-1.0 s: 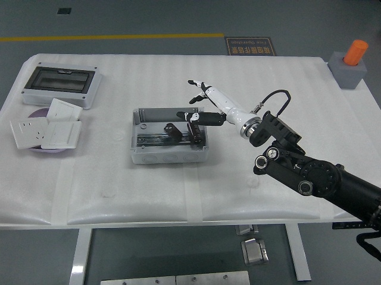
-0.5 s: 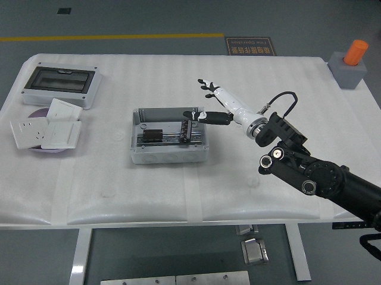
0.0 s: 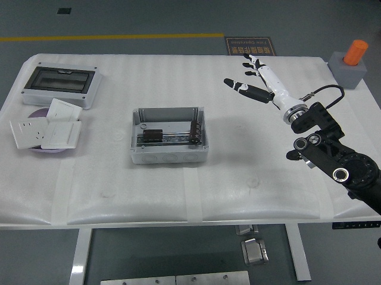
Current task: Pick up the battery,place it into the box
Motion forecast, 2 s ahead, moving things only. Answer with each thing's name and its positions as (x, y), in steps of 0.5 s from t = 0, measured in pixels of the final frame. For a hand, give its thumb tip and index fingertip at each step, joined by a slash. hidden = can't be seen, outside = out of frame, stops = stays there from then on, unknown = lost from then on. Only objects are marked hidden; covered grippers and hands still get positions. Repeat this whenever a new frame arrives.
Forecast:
long dark cylindrical battery: (195, 132) (193, 132) (195, 132) (188, 131) (193, 132)
right robot hand: (224, 81)/(243, 55) (263, 66)/(280, 48) (289, 66)/(297, 55) (300, 63)/(305, 57) (299, 62)/(304, 55)

